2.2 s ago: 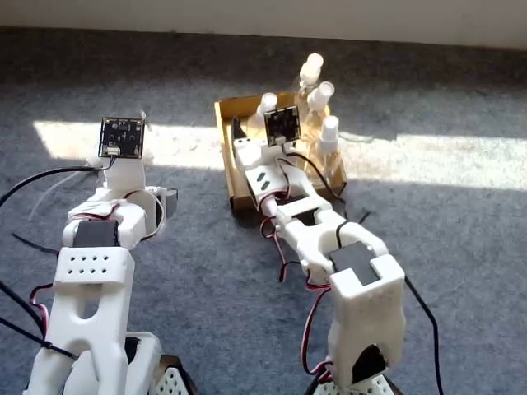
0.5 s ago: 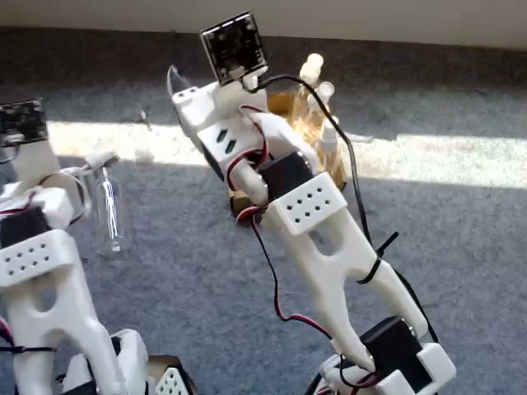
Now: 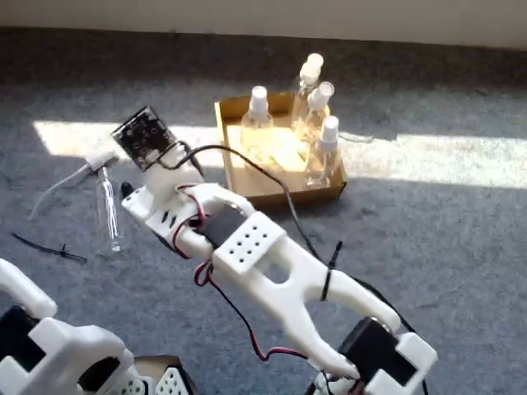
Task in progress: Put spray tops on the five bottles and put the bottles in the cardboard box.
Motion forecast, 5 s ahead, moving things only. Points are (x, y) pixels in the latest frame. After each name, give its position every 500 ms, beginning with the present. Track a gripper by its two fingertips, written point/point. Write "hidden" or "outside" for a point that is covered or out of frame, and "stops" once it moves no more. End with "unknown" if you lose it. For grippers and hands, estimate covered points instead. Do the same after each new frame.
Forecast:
clear plastic bottle: (111, 211) (111, 211) (124, 211) (136, 210) (174, 204) (307, 196) (378, 261) (379, 263) (377, 264) (377, 264) (387, 266)
left gripper: outside outside outside outside outside (43, 132)/(92, 154) (86, 137)/(129, 161) (91, 143)/(129, 167) (83, 152)/(109, 175) (93, 162)/(111, 180) (96, 167)/(108, 179)
right gripper: (125, 184)/(183, 150) (100, 214)/(143, 178) (106, 215)/(147, 181) (112, 215)/(150, 185) (146, 209)/(182, 183) (285, 198)/(321, 183) (359, 269)/(395, 256) (358, 270)/(395, 258) (357, 271)/(394, 260) (357, 272)/(394, 260) (366, 272)/(403, 263)

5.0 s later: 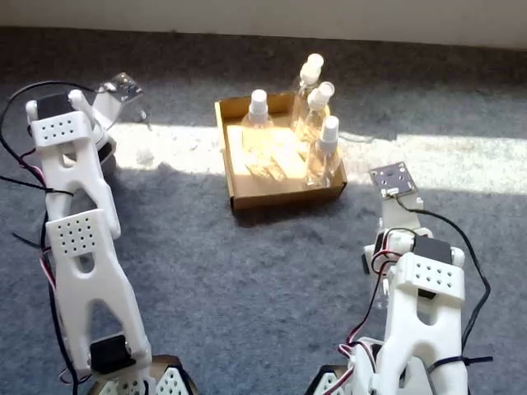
clear plastic bottle: (387, 266) (412, 266) (440, 257) (449, 256) (452, 250) hidden hidden hidden hidden hidden (431, 183)
left gripper: (96, 167)/(108, 179) (88, 166)/(100, 177) (131, 200)/(144, 212) (146, 220)/(159, 230) (147, 225)/(160, 236) (148, 227)/(161, 238) (149, 229)/(162, 239) (149, 229)/(162, 239) (149, 229)/(162, 239) (149, 226)/(162, 236) (144, 202)/(157, 212)
right gripper: (366, 272)/(403, 263) (390, 267)/(428, 267) (416, 256)/(452, 264) (426, 253)/(461, 265) (429, 245)/(462, 261) (448, 226)/(476, 249) (448, 228)/(476, 250) (441, 235)/(468, 255) (446, 233)/(471, 254) (437, 216)/(466, 233) (375, 154)/(411, 154)

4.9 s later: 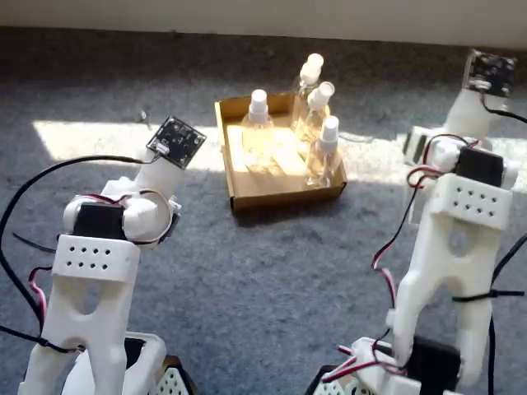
clear plastic bottle: (431, 183) hidden (290, 234) (282, 237) (281, 238) (301, 229) (296, 230) (291, 233) (292, 232) (315, 211) (303, 158)
white spray top with tube: hidden hidden (208, 128) (251, 122) (270, 144) (272, 186) (278, 196) (278, 202) (280, 197) (312, 180) (298, 125)
left gripper: (147, 214)/(161, 225) (158, 159)/(178, 166) (193, 108)/(224, 112) (245, 92)/(275, 95) (265, 121)/(292, 125) (271, 161)/(296, 168) (272, 174)/(299, 184) (271, 181)/(296, 193) (262, 181)/(301, 207) (137, 123)/(186, 128) (91, 202)/(134, 199)
right gripper: (412, 151)/(451, 156) (307, 175)/(337, 166) (272, 208)/(299, 194) (255, 220)/(280, 204) (253, 222)/(278, 206) (274, 209)/(301, 193) (270, 210)/(297, 194) (265, 213)/(291, 196) (267, 211)/(293, 194) (285, 174)/(322, 164) (273, 122)/(310, 113)

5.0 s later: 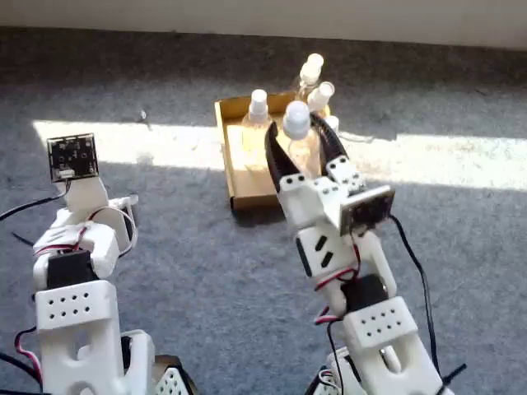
clear plastic bottle: (303, 158) (260, 153) (255, 160) (257, 163) (260, 165) (262, 166) (262, 166) (261, 167) (260, 168) (259, 169) (258, 163)
white spray top with tube: (298, 125) (251, 121) (246, 131) (248, 133) (253, 136) (254, 137) (254, 137) (253, 137) (252, 138) (250, 139) (253, 133)
left gripper: (91, 202)/(134, 199) (96, 211)/(137, 205) (97, 212)/(137, 206) stops
right gripper: (273, 122)/(310, 113) (232, 124)/(261, 112) (229, 133)/(254, 123) (231, 137)/(257, 126) (237, 140)/(262, 129) (240, 141)/(263, 131) (240, 141)/(263, 130) (239, 141)/(263, 130) (237, 142)/(262, 129) (235, 143)/(261, 130) (235, 137)/(263, 127)

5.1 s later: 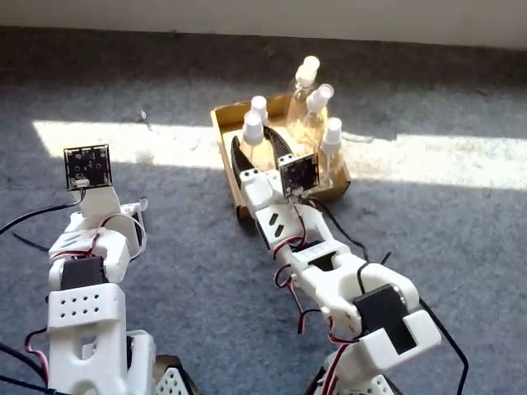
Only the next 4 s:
clear plastic bottle: (258, 162) (259, 165) (261, 172) (262, 177) hidden (261, 180) stops
white spray top with tube: (254, 132) (257, 135) (262, 142) (265, 152) hidden (264, 157) stops
left gripper: (101, 211)/(142, 206) (101, 211)/(142, 206) (101, 211)/(142, 206) (101, 211)/(142, 206) (101, 211)/(142, 206) (101, 211)/(142, 206) (98, 211)/(139, 203) (104, 242)/(143, 233) (108, 259)/(147, 252)
right gripper: (236, 136)/(263, 126) (236, 135)/(268, 126) (238, 136)/(275, 123) (238, 136)/(277, 123) (237, 119)/(279, 104) (255, 104)/(304, 86) (306, 169)/(328, 163) (321, 227)/(330, 225) (322, 261)/(331, 260)

